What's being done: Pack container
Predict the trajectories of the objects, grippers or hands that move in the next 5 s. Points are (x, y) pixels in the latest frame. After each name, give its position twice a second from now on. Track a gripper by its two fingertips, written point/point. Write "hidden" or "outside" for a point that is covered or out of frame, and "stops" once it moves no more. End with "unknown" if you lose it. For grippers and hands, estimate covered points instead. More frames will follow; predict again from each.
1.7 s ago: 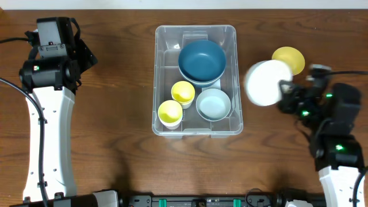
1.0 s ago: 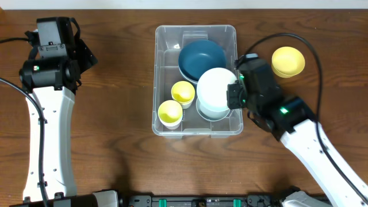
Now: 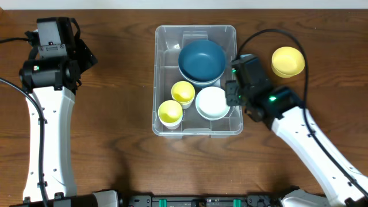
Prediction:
yellow bowl: (288, 62) (288, 62) (288, 62) (288, 62) (288, 63) (288, 64) (287, 66) (287, 68) (285, 70) (287, 63) (280, 56)
robot's right gripper: (230, 87)/(242, 86) (300, 66)/(316, 75) (302, 64)/(320, 76) (291, 69)/(307, 80) (292, 73)/(302, 80) (293, 75)/(303, 81) (294, 76)/(303, 81) (294, 77)/(300, 82) (295, 82)/(296, 82) (298, 81)/(298, 81) (297, 61)/(297, 61)

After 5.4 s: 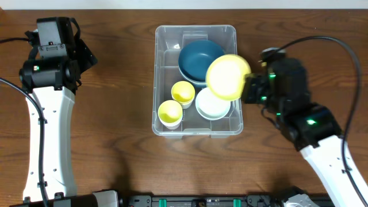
yellow bowl: (228, 77) (223, 85) (218, 94) (213, 102) stops
robot's right gripper: (244, 77)/(244, 77) (228, 92)/(228, 92) (222, 93)/(237, 92) (231, 85)/(249, 85) (293, 107)/(316, 106) (345, 169)/outside (327, 172)/(350, 165) (260, 143)/(290, 127) (253, 126)/(282, 120) (244, 122)/(274, 111) (244, 121)/(275, 111)

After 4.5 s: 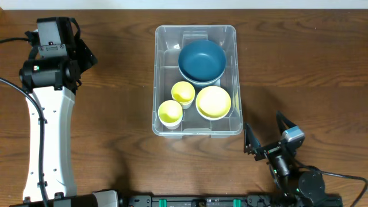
robot's left gripper: (51, 75)/(80, 56) (51, 75)/(80, 56) (51, 75)/(80, 56) (51, 75)/(80, 56) (51, 75)/(80, 56) (58, 81)/(87, 62) (56, 125)/(89, 104) (79, 153)/(108, 137) (90, 141)/(111, 124) (87, 136)/(110, 120) (106, 129)/(132, 123)
robot's right gripper: (244, 122)/(274, 111) (244, 121)/(275, 111) (279, 109)/(315, 113) (285, 111)/(320, 114) (282, 112)/(317, 115) stops

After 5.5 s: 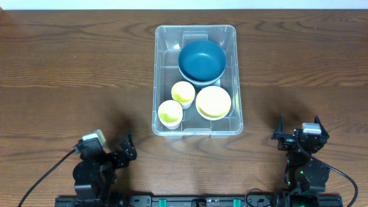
robot's left gripper: (102, 139)/(128, 131) (81, 139)/(108, 125) (93, 125)/(121, 119) (103, 121)/(132, 120) (107, 120)/(135, 121) (112, 120)/(140, 122) (119, 120)/(146, 125) stops

